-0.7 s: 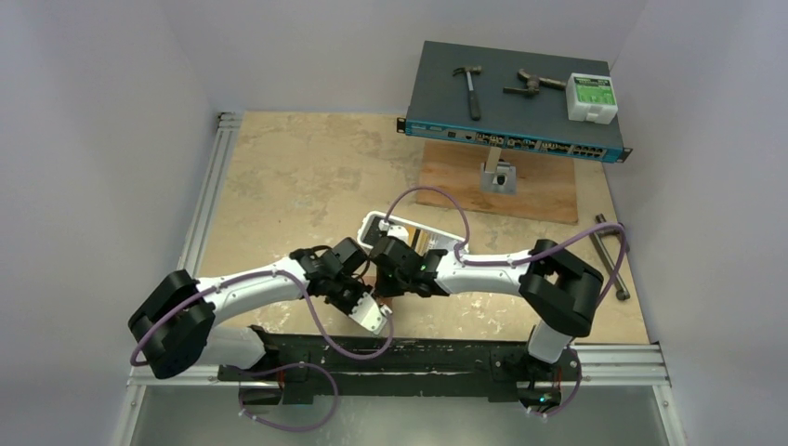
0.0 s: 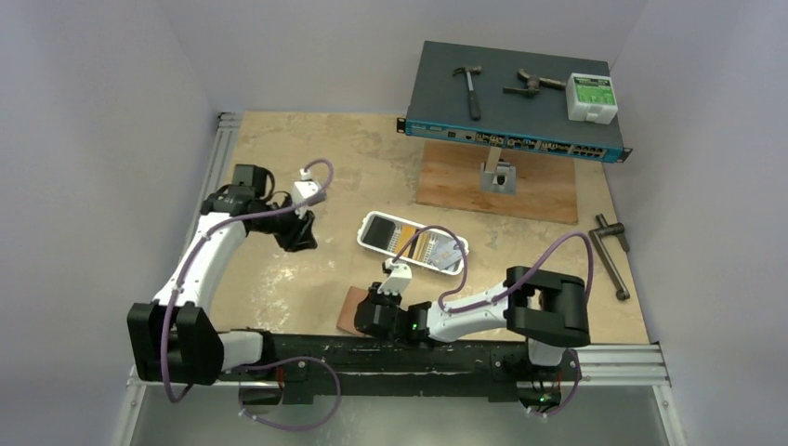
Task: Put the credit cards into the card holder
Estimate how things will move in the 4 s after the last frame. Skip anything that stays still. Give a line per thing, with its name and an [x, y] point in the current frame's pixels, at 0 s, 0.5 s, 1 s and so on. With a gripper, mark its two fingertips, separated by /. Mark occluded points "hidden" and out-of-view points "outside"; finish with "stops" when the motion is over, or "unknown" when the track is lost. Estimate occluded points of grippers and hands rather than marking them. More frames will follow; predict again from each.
brown leather card holder: [358, 312] [375, 310] [393, 308] [424, 299] stops
robot's left gripper: [314, 240]/[318, 247] [297, 229]/[303, 236] [285, 220]/[303, 235] [282, 219]/[303, 234] [280, 221]/[304, 233] [272, 214]/[300, 223] [264, 201]/[295, 209] [276, 198]/[309, 207] [277, 205]/[310, 215]
robot's right gripper: [366, 311]/[369, 311] [360, 308]/[362, 308] [363, 312]/[397, 304] [365, 281]/[401, 262] [464, 196]/[502, 204] [521, 188]/[555, 207] [529, 192]/[563, 210] [514, 192]/[550, 204] [514, 189]/[550, 200]

